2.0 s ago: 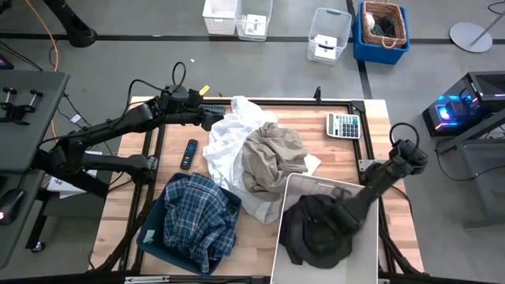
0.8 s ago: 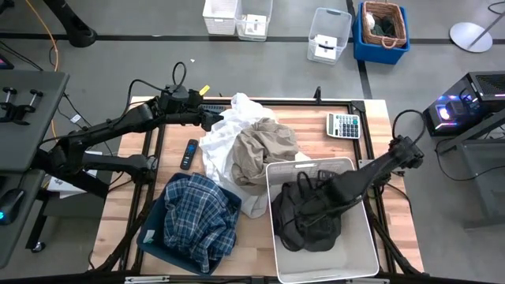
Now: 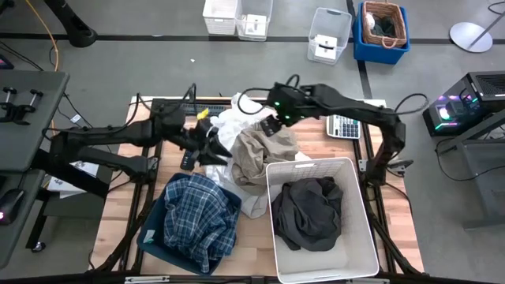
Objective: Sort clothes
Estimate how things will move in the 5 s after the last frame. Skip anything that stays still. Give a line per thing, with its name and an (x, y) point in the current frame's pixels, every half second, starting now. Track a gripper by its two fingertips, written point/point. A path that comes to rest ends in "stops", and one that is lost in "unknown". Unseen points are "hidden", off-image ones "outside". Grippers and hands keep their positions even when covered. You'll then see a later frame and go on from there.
beige garment: (263, 155) (263, 155) (263, 155) (261, 154) (273, 124) (300, 147) (298, 138) (280, 98) (270, 76) (276, 116) (273, 141)
robot's left gripper: (232, 157)/(228, 164) (227, 134)/(228, 140) (226, 127)/(228, 134) (209, 115)/(211, 123) (198, 104)/(201, 111) (213, 106)/(217, 113) (215, 104)/(218, 110) (215, 115)/(215, 122) (203, 111)/(201, 119) stops
robot's right gripper: (269, 125)/(278, 120) (263, 128)/(271, 121) (261, 138)/(269, 132) (260, 136)/(260, 136) (273, 93)/(273, 93) (328, 114)/(328, 114) (321, 75)/(321, 75) (271, 37)/(271, 37) outside (254, 102)/(254, 102) (256, 143)/(258, 132)

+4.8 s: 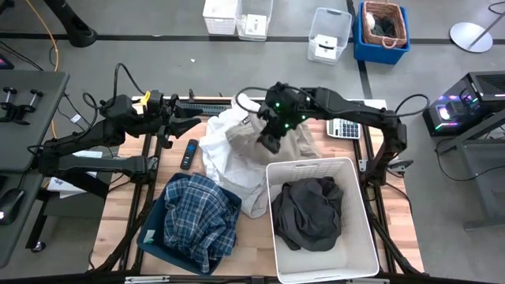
dark gray garment: (307, 214) (308, 215) (309, 215) (310, 216) (307, 201) (279, 139) (231, 135) (217, 139) (204, 143) (192, 170) (189, 208)
robot's left gripper: (203, 111)/(201, 119) (203, 111)/(201, 119) (203, 111)/(201, 119) (203, 112)/(201, 120) (200, 105)/(200, 114) (198, 97)/(199, 105) (198, 97)/(199, 105) (182, 118)/(176, 126) (135, 107)/(123, 116) (148, 108)/(138, 117) (152, 108)/(144, 117)
robot's right gripper: (258, 140)/(259, 137) (292, 180)/(294, 167) (305, 220)/(307, 207) (314, 221)/(316, 211) (317, 202)/(318, 202) (291, 103)/(291, 103) (253, 120)/(252, 120) (189, 163)/(189, 163) (214, 107)/(214, 106) (191, 150)/(191, 150) (170, 207)/(170, 207)

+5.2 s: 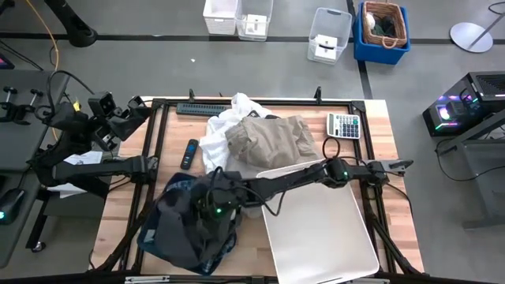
beige garment: (273, 141) (273, 141) (273, 141) (273, 141) (273, 141) (274, 141) (276, 142) (278, 143) (278, 143) (260, 126) (284, 178)
robot's left gripper: (156, 110)/(148, 118) (159, 108)/(152, 116) (211, 126)/(209, 132) (244, 165)/(243, 172) (244, 149)/(247, 158) (229, 143)/(232, 153) (246, 160)/(248, 168) (251, 153)/(254, 162) (258, 158)/(258, 158) (250, 114)/(250, 114) (281, 163)/(281, 163)
robot's right gripper: (177, 218)/(177, 218) (179, 222)/(179, 209) (230, 164)/(236, 152) (308, 133)/(317, 121) (321, 121)/(330, 108) (316, 115)/(327, 104) (309, 122)/(319, 111) (309, 123)/(319, 112) (309, 122)/(319, 112) (312, 112)/(324, 102) (330, 92)/(343, 84)

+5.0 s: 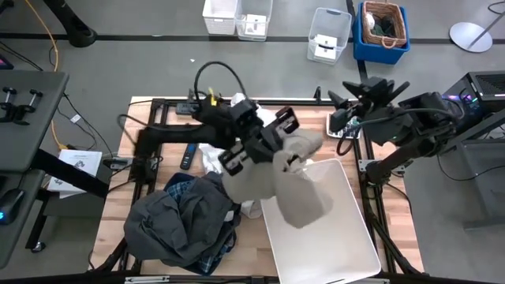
beige garment: (284, 178) (282, 209) (284, 215) (276, 207) stops
robot's left gripper: (281, 163)/(281, 163) (318, 204)/(317, 204) (324, 202)/(314, 207) (271, 151)/(267, 162) (244, 158)/(245, 165) (234, 165)/(237, 167) (242, 174)/(245, 174) (248, 170)/(248, 170) (258, 145)/(258, 145) (232, 160)/(233, 162) (246, 169)/(247, 168)

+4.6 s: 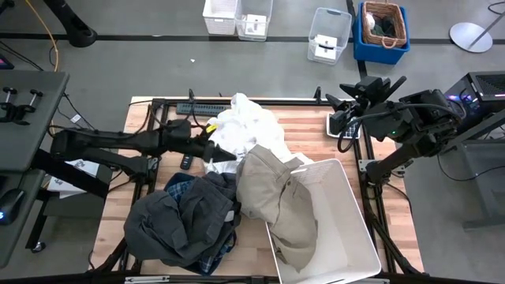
beige garment: (277, 205) (277, 205) (277, 205) (278, 205) (279, 204) (280, 204) (280, 207) (279, 214) (280, 221) (290, 227) (294, 226)
robot's left gripper: (236, 158)/(236, 160) (247, 169)/(248, 168) (244, 155)/(245, 154) (245, 156)/(247, 156) (258, 163)/(257, 160) (268, 170)/(268, 170) (279, 169)/(279, 169) (300, 178)/(300, 178) (303, 215)/(303, 215) (329, 231)/(329, 231) (328, 230)/(324, 232)

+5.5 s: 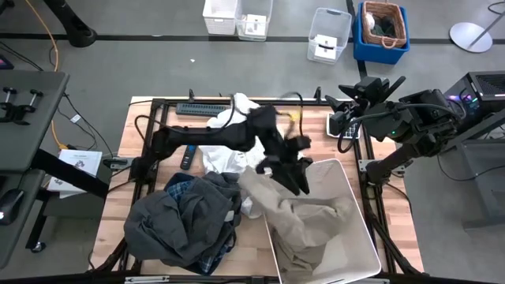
white plastic basket: (320, 225) (320, 225) (320, 225) (321, 226) (326, 233) stops
beige garment: (297, 225) (301, 227) (302, 227) (304, 230) (311, 240) stops
white shirt: (244, 154) (244, 154) (244, 154) (245, 154) (250, 155) (251, 155) (251, 155) (251, 156) (252, 155) (262, 142) (285, 121)
robot's left gripper: (308, 195)/(300, 196) (253, 150)/(252, 156) (250, 159)/(250, 159) (270, 179)/(270, 179) (290, 216)/(290, 216) (262, 163)/(261, 168) (246, 143)/(249, 154) (244, 142)/(248, 153) (240, 156)/(241, 160) (252, 129)/(253, 131) (261, 116)/(261, 118)
robot's right gripper: (327, 96)/(339, 88) (326, 97)/(338, 88) (326, 96)/(338, 88) (326, 96)/(339, 88) (326, 96)/(338, 88) (326, 96)/(339, 88) (327, 95)/(339, 87) (327, 95)/(339, 87) (324, 97)/(336, 89) (325, 96)/(338, 87) (332, 86)/(346, 78)

